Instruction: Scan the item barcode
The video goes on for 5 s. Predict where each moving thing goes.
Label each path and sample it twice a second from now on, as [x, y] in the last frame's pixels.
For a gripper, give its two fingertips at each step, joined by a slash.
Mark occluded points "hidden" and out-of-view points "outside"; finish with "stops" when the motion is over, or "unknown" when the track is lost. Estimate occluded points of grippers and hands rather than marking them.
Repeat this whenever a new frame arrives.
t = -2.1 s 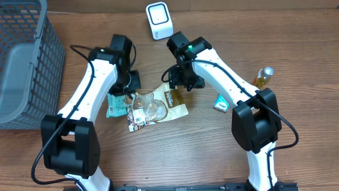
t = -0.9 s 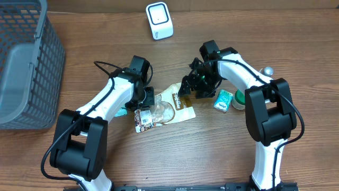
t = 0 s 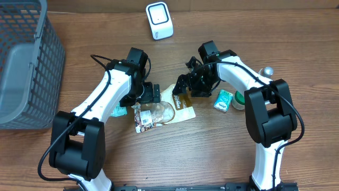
robot's left gripper: [133, 104]/[157, 101] [133, 104]/[157, 101] [133, 104]/[157, 101] [133, 104]/[157, 101] [134, 101]/[158, 97] [127, 113]/[141, 112] [134, 117]/[144, 115] stops
robot's right gripper: [175, 93]/[192, 96] [175, 93]/[192, 96] [175, 93]/[192, 96] [175, 93]/[192, 96] [173, 93]/[192, 96] [173, 92]/[191, 95] [173, 92]/[191, 94] [170, 93]/[188, 95] [161, 101]/[174, 101] [159, 101]/[166, 102] [160, 101]/[165, 102]

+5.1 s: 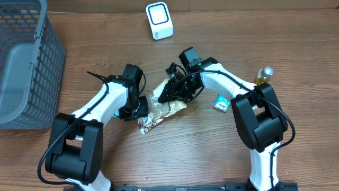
beige snack pouch: [162, 105] [162, 105] [163, 103] [165, 102] [162, 104] [159, 106] [163, 100] [169, 93] [172, 94] [174, 100] [176, 103]
robot's left gripper: [135, 118]/[145, 116] [135, 118]/[145, 116] [134, 122]/[145, 119] [127, 113]/[150, 110] [95, 76]/[122, 70] [81, 79]/[108, 73] [81, 79]/[108, 73] [81, 78]/[108, 73] [81, 78]/[108, 73] [95, 79]/[119, 72] [144, 103]/[145, 103]
robot's right gripper: [160, 101]/[166, 102] [162, 101]/[165, 101] [167, 97]/[167, 97] [167, 98]/[167, 98] [170, 98]/[170, 98] [171, 97]/[171, 97] [171, 96]/[171, 96] [175, 82]/[175, 82] [176, 78]/[176, 78] [185, 87]/[191, 86] [182, 86]/[196, 84]

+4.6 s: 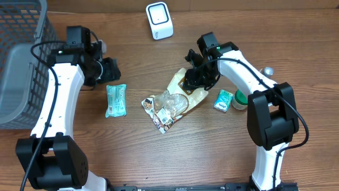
beige snack pouch: [174, 101] [177, 103] [178, 103] [174, 108] [173, 105] [172, 104] [171, 104] [168, 104] [163, 104] [163, 102] [169, 87]
robot's left gripper: [107, 79]/[120, 75] [149, 105]/[149, 105] [159, 113]/[159, 113] [156, 113]/[157, 113] [153, 116]/[153, 116] [155, 115]/[155, 115] [155, 115]/[155, 115] [152, 115]/[152, 115] [139, 80]/[139, 80] [117, 83]/[124, 81] [78, 80]/[102, 68]
robot's right gripper: [184, 88]/[193, 87] [181, 85]/[196, 83] [182, 87]/[197, 83] [180, 99]/[195, 99] [175, 95]/[193, 96] [171, 97]/[184, 98] [173, 100]/[177, 100] [171, 100]/[173, 100] [170, 98]/[171, 98] [171, 98]/[171, 98] [178, 88]/[178, 88]

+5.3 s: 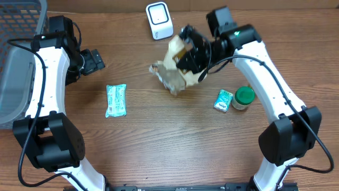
beige snack pouch: [176, 66] [156, 42] [147, 29] hidden hidden hidden [151, 3] [150, 4] [149, 5] stops
robot's right gripper: [179, 65]/[179, 65] [170, 33]/[170, 33] [157, 24]/[157, 24] [155, 20]/[155, 20] outside [155, 1]/[155, 1] [153, 14]/[153, 14] [149, 16]/[149, 16] [145, 18]/[145, 18] stops

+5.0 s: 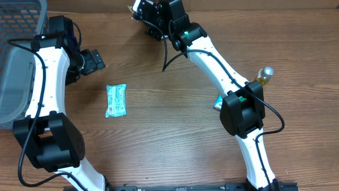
beige snack pouch: [147, 6] [148, 10] [181, 71] [179, 94] [179, 94] [188, 103] [206, 107] stops
small teal tissue pack: [223, 100] [223, 100] [223, 100] [223, 100] [223, 100] [224, 101] [230, 102] hidden hidden [230, 102] [230, 102]
robot's right gripper: [143, 17]/[143, 17] [148, 16]/[148, 16] [177, 59]/[177, 59] [179, 78]/[185, 76] [161, 70]/[168, 69] [171, 89]/[179, 89] [181, 99]/[191, 99] [138, 97]/[150, 94] [113, 94]/[127, 89] [113, 95]/[126, 91] [117, 99]/[126, 96]

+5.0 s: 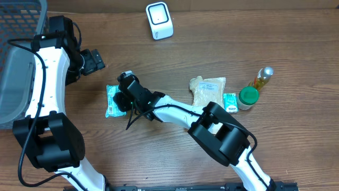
flat teal packet: [116, 100] [123, 97] [137, 91] [146, 87] stops
robot's left gripper: [77, 80]/[101, 68] [77, 80]/[101, 68] [77, 80]/[101, 68] [77, 80]/[101, 68] [86, 73]/[99, 66] [125, 85]/[125, 85] [141, 89]/[141, 89] [142, 91]/[142, 91] [140, 94]/[140, 94] [131, 109]/[132, 109] [135, 90]/[135, 90]
robot's right gripper: [117, 99]/[126, 96] [132, 94]/[132, 94] [151, 88]/[154, 88] [147, 91]/[155, 88] [159, 72]/[173, 72] [160, 72]/[165, 72] [153, 73]/[154, 73] [148, 84]/[149, 84] stops

